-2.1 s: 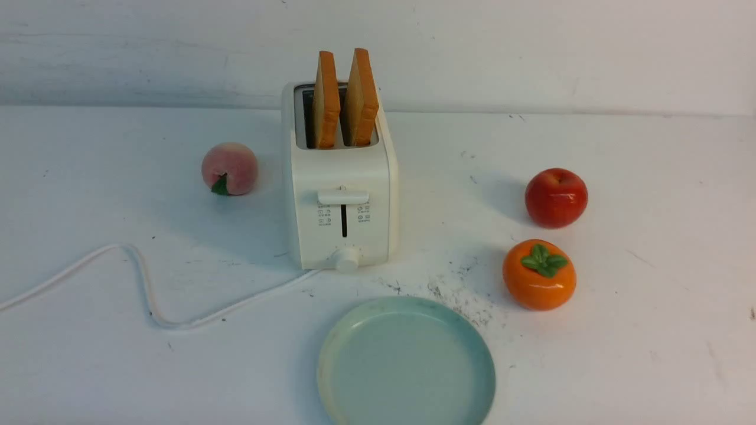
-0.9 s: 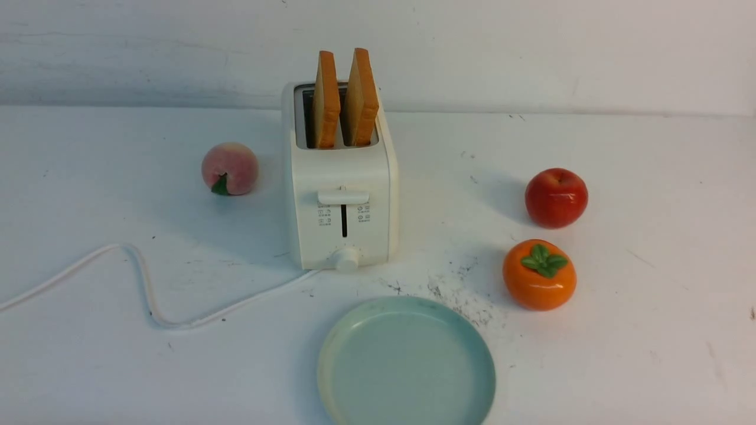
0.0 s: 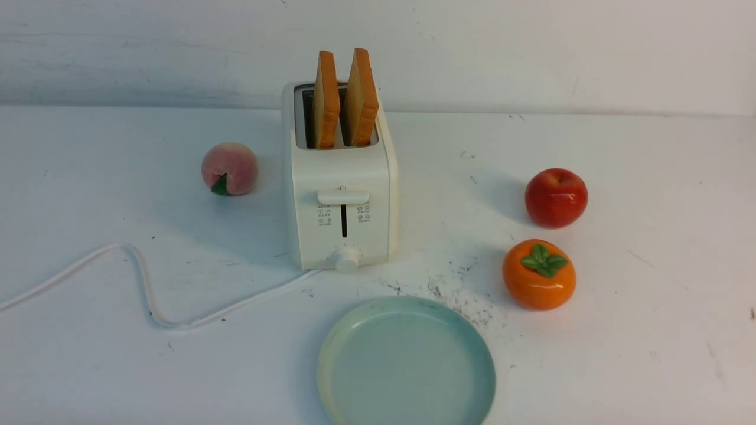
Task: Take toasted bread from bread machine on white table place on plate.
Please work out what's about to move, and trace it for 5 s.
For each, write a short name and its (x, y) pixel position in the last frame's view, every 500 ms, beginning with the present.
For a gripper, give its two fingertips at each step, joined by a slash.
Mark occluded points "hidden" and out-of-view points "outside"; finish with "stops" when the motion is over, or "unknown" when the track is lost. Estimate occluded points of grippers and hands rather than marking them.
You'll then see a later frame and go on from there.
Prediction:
toasted bread slice: (361, 100) (361, 100) (361, 100) (361, 100) (361, 100) (361, 100) (361, 100) (361, 100) (361, 100) (432, 84) (503, 68)
robot's left gripper: outside outside outside outside (18, 257)/(18, 256) outside outside stops
robot's right gripper: outside outside outside outside outside (571, 257)/(573, 257) (419, 170)/(425, 169) (354, 103)/(388, 95) (350, 110)/(379, 103) (388, 77)/(397, 73) outside

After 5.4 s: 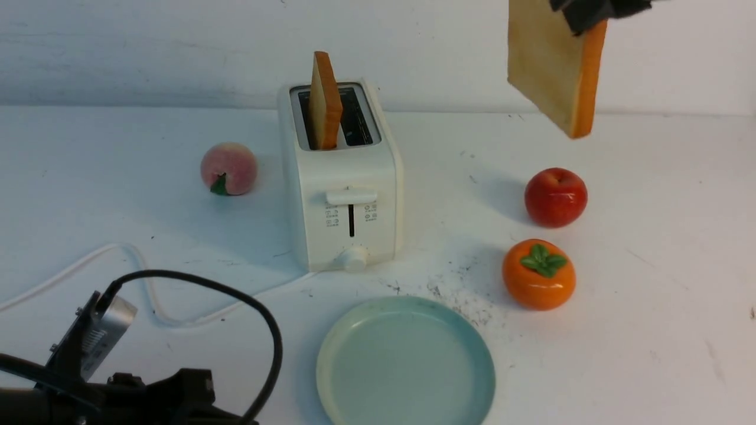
toasted bread slice: (555, 57) (489, 201) (427, 317) (394, 372) (390, 375) (390, 382) stops
pale green plate: (406, 367) (406, 368) (405, 368) (396, 372) (383, 379) (377, 382) stops
robot's left gripper: outside outside outside outside outside outside outside (259, 256)/(260, 255) (304, 147)/(304, 147) (328, 121)/(356, 113) (312, 91)/(357, 84)
robot's right gripper: (568, 19)/(582, 13) (449, 327)/(458, 322) (409, 346)/(417, 341) (417, 339)/(425, 334) (419, 354)/(428, 348) (416, 355)/(449, 330) (434, 351)/(467, 324) (578, 219)/(578, 218) outside outside outside

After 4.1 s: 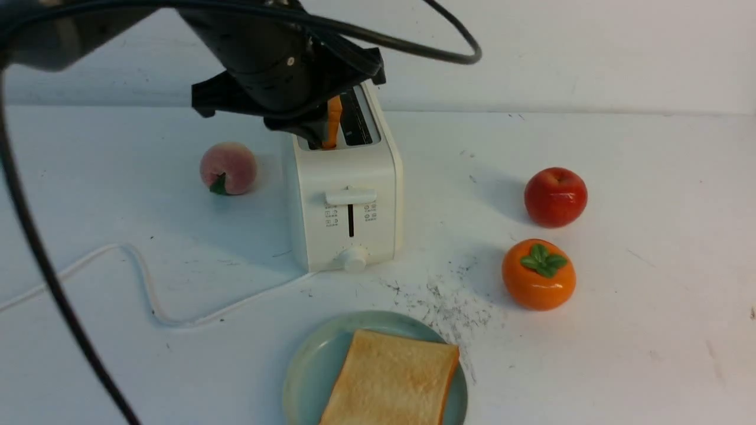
toasted bread slice: (326, 102) (326, 102) (326, 102) (326, 102) (296, 86) (246, 61) (417, 340) (418, 357) (411, 365) (401, 368) (390, 375)
robot's left gripper: (320, 131)/(320, 131) (322, 120)/(362, 110) (313, 95)/(357, 88) (321, 108)/(349, 106) (309, 36)/(321, 34) (227, 24)/(244, 23) (390, 306)/(402, 306) (397, 333)/(408, 333) (382, 341)/(393, 342) (351, 334)/(386, 341) (325, 325)/(357, 332)

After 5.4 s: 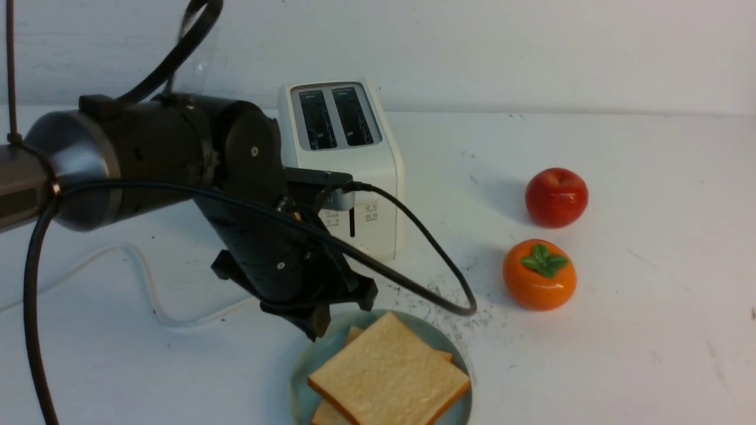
robot's left gripper: (322, 327)/(322, 327) (323, 326)/(323, 326) (317, 323)/(317, 323) (311, 319)/(311, 319) (310, 319)/(310, 319) (290, 245)/(291, 245) (151, 129)/(152, 129) outside outside (43, 410)/(45, 411) (67, 405)/(72, 405)

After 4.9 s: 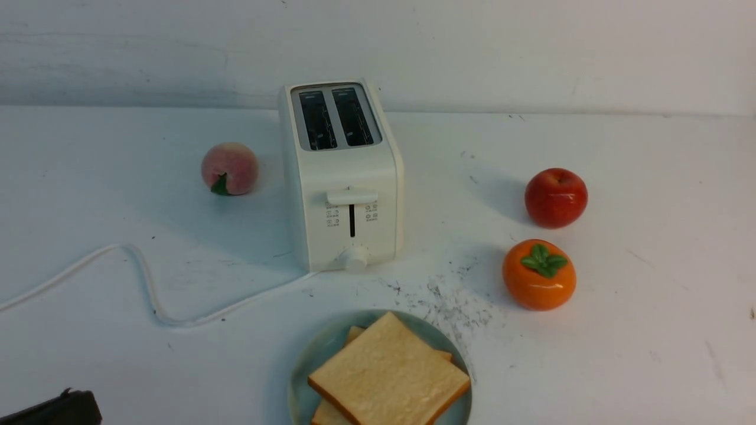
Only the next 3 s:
robot's left gripper: (84, 410)/(88, 411) outside outside outside outside stops

